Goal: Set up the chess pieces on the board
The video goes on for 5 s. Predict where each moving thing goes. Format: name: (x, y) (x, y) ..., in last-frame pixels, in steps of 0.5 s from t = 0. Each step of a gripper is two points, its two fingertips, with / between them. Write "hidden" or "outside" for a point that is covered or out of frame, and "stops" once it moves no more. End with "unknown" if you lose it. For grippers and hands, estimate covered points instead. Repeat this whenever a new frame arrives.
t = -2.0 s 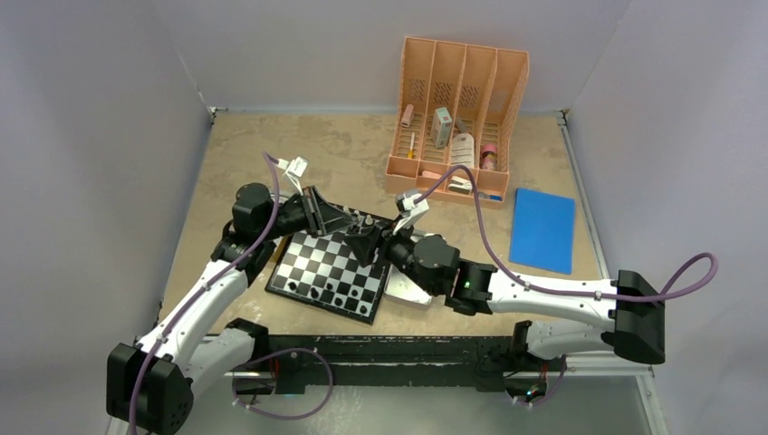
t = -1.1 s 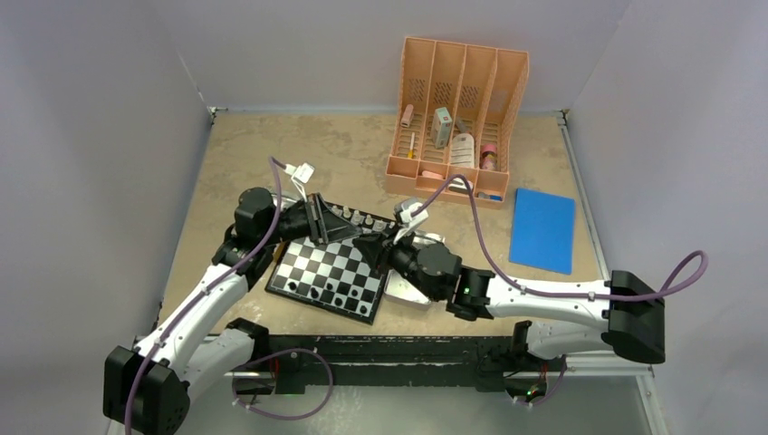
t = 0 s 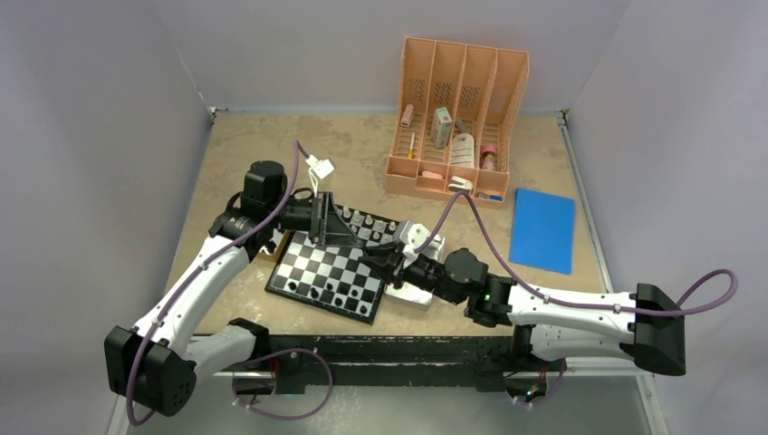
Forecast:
black chess piece: (362, 249) (362, 251) (362, 252) (361, 253) (359, 255) (359, 253) (349, 244) (335, 257) (333, 280) (335, 293) hidden
robot's left gripper: (360, 242)/(362, 243) (360, 243)/(362, 243) (360, 243)/(362, 243) (361, 245)/(362, 245) (361, 249)/(362, 249) (360, 247)/(361, 247) (348, 233)/(350, 233) (330, 245)/(333, 245) (332, 267)/(335, 267) (333, 289)/(337, 289) (323, 285)/(327, 284)
robot's right gripper: (359, 256)/(362, 250) (360, 260)/(363, 254) (359, 262)/(362, 256) (359, 262)/(362, 256) (356, 265)/(359, 260) (352, 276)/(367, 251) (376, 272)/(399, 242) (400, 256)/(428, 231) stops

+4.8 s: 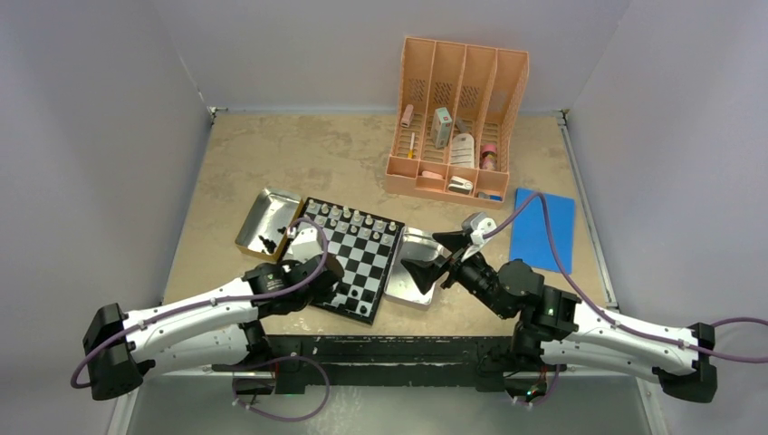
robot's left gripper: (326, 285)/(330, 285) (322, 286)/(326, 285) (322, 283)/(325, 283) (323, 284)/(326, 283) (321, 286)/(325, 285) (323, 289)/(326, 288) (325, 281)/(330, 280) (308, 244)/(323, 242) (287, 220)/(303, 214) stops
robot's right gripper: (402, 258)/(430, 235) (401, 260)/(429, 236) (402, 259)/(430, 235) (402, 259)/(430, 235) (402, 259)/(430, 235) (402, 259)/(430, 235) (393, 260)/(420, 240) (364, 274)/(372, 266) (339, 304)/(344, 297) (328, 307)/(333, 301) (333, 306)/(338, 300)

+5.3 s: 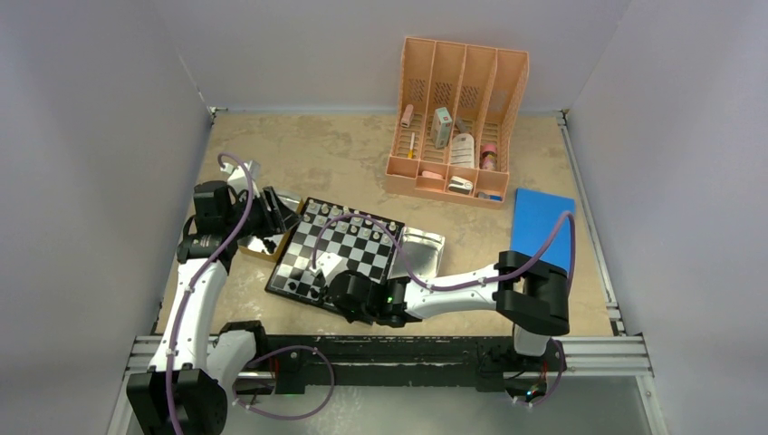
robot's right gripper: (338, 305)/(341, 302) (338, 304)/(340, 301) (338, 302)/(339, 299) (335, 302)/(337, 299) (335, 300)/(337, 298) (335, 299)/(338, 296) (332, 301)/(339, 293) (319, 291)/(328, 283) (314, 300)/(325, 292) stops

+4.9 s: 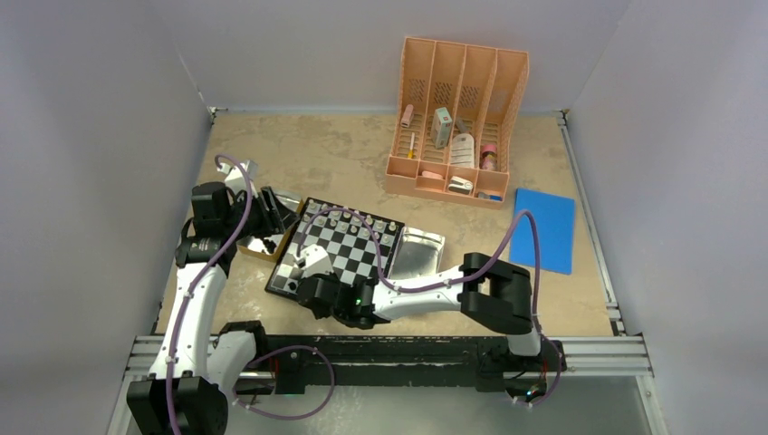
black chess pawn: hidden hidden hidden hidden (348, 249) (347, 252) (347, 255) (348, 257) (341, 257) (328, 263) (330, 276)
robot's left gripper: (285, 217)/(298, 215) (285, 217)/(298, 215) (287, 218)/(300, 216) (307, 219)/(315, 219) (335, 239)/(339, 239) (342, 242)/(344, 241) (346, 247)/(348, 246) (347, 251)/(348, 251) (337, 243)/(339, 243) (317, 252)/(320, 252) (323, 268)/(326, 267)
robot's right gripper: (312, 299)/(323, 292) (315, 299)/(323, 294) (318, 296)/(324, 292) (336, 279)/(341, 275) (346, 258)/(351, 253) (345, 261)/(349, 255) (344, 263)/(348, 258) (344, 264)/(348, 258) (351, 272)/(364, 257) (368, 277)/(379, 264) (373, 281)/(385, 269)

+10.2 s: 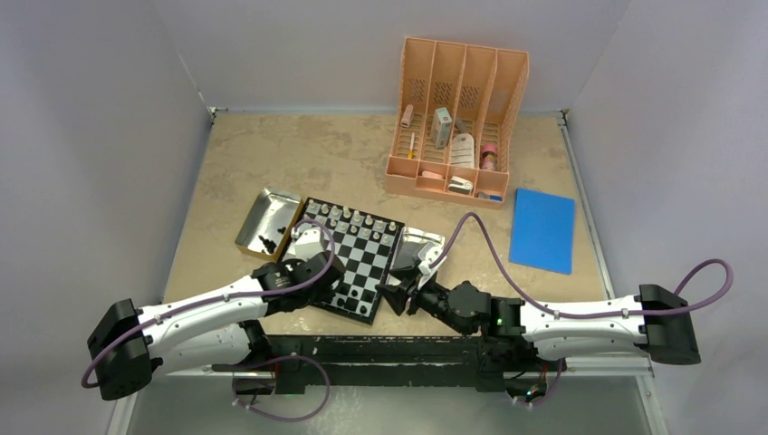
robot's left gripper: (322, 286)/(328, 285) (324, 289)/(333, 288) (323, 292)/(332, 291) (325, 292)/(329, 292) (323, 289)/(327, 289) (322, 287)/(331, 286) (320, 258)/(331, 256) (287, 224)/(299, 219) (295, 228)/(306, 225) stops
robot's right gripper: (376, 285)/(388, 271) (376, 285)/(388, 271) (376, 284)/(388, 271) (376, 284)/(388, 271) (376, 284)/(388, 271) (375, 284)/(388, 270) (365, 293)/(377, 279) (342, 299)/(358, 282) (338, 304)/(354, 285) (344, 303)/(360, 285) (347, 292)/(363, 275)

